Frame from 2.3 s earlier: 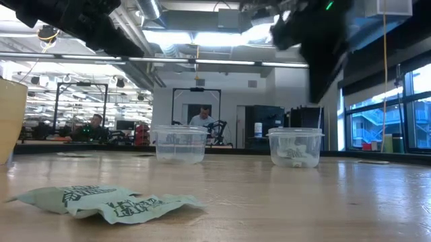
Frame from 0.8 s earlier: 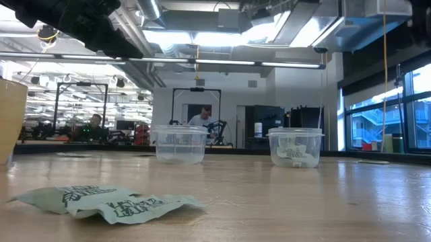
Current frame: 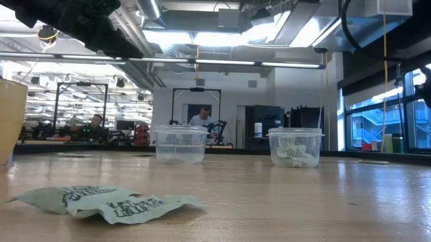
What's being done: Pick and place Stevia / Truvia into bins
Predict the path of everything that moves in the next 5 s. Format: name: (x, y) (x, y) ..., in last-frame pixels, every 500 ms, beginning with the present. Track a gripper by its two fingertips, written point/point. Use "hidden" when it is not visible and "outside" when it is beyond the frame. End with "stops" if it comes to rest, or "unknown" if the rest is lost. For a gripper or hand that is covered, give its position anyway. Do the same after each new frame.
pale green sweetener packet: hidden hidden hidden hidden (296, 113) (290, 134) (291, 142) (292, 147) stops
robot's right gripper: outside outside outside (357, 91)/(357, 91) (297, 101)/(297, 101) (294, 126)/(295, 126) (294, 125)/(297, 125) (331, 105)/(337, 103) (361, 124)/(366, 120) (370, 151)/(377, 146) (375, 164)/(383, 161)

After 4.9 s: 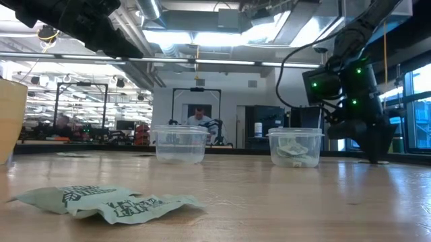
pale green sweetener packet: (373, 162) (373, 162) (372, 161) (326, 136) (279, 104) (285, 127) (291, 146) stops
robot's left gripper: (142, 56)/(139, 54) (142, 56)/(139, 54) (142, 56)/(139, 54) (142, 56)/(139, 54) (142, 56)/(139, 54) (142, 56)/(139, 53) (143, 59)/(141, 56) (119, 84)/(119, 82) (112, 115)/(113, 115) (90, 131)/(91, 132) (89, 145)/(90, 148)
robot's right gripper: (375, 163)/(383, 159) (376, 165)/(381, 163) (378, 164)/(379, 164) (329, 138)/(329, 138) (287, 99)/(287, 99) (293, 128)/(293, 128) (295, 129)/(298, 130) (289, 85)/(292, 85) (274, 61)/(276, 65) (279, 68)/(281, 72) (281, 73)/(282, 76)

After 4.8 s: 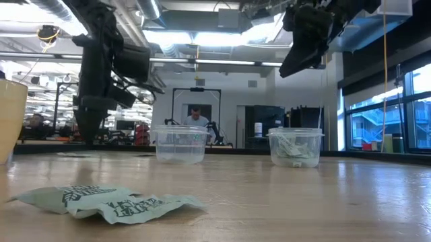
pale green sweetener packet: (74, 155) (74, 155) (73, 154) (84, 142) (152, 112) (175, 113) (177, 130) (178, 148) (178, 157) stops
robot's left gripper: (87, 141)/(89, 144) (85, 153)/(86, 156) (84, 157)/(84, 158) (94, 144)/(94, 144) (161, 111)/(161, 110) (188, 100)/(188, 99) (185, 127)/(185, 126) (181, 109)/(179, 108) (152, 122)/(154, 123) (142, 135)/(146, 136) (142, 150)/(146, 151)

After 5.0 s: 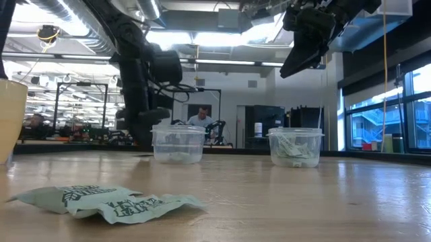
pale green sweetener packet: (146, 155) (149, 155) (152, 155) (152, 155) (152, 155) (152, 155) (152, 155) (153, 155) (156, 155) stops
robot's left gripper: (143, 148)/(147, 150) (139, 157)/(142, 159) (140, 158)/(141, 159) (140, 159)/(140, 159) (144, 155)/(144, 155) (143, 154)/(145, 155) (143, 152)/(145, 154) (141, 155)/(141, 158) (154, 139)/(156, 139) (152, 154)/(155, 154) (151, 156)/(152, 156)

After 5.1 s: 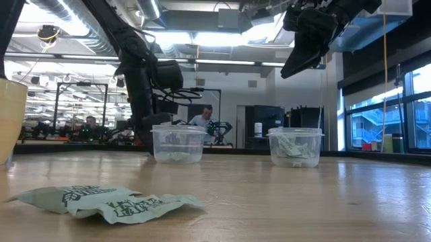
pale green sweetener packet: (159, 153) (177, 109) (189, 91) (188, 122) (185, 141) (185, 155) stops
robot's left gripper: (151, 154)/(151, 154) (169, 112)/(169, 112) (179, 92)/(179, 92) (179, 126)/(179, 126) (184, 123)/(183, 124) (161, 82)/(155, 78) (69, 76)/(43, 68) outside outside outside outside

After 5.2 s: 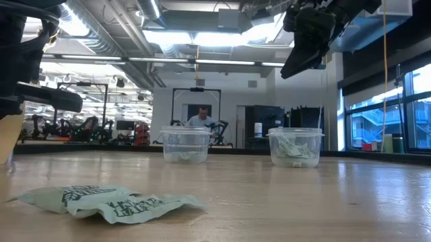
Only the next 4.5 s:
pale green sweetener packet: hidden (4, 161) (75, 136) (193, 96) (191, 126) (186, 137) (181, 148) stops
robot's left gripper: outside outside (76, 121)/(71, 121) (197, 93)/(197, 93) (194, 120)/(193, 120) (193, 119)/(192, 122) (189, 94)/(183, 96) (163, 87)/(137, 83) (154, 150)/(125, 151) (132, 203)/(110, 207)
robot's right gripper: (282, 74)/(283, 78) (282, 74)/(283, 78) (283, 74)/(283, 78) (286, 77)/(286, 80) (288, 79)/(288, 82) stops

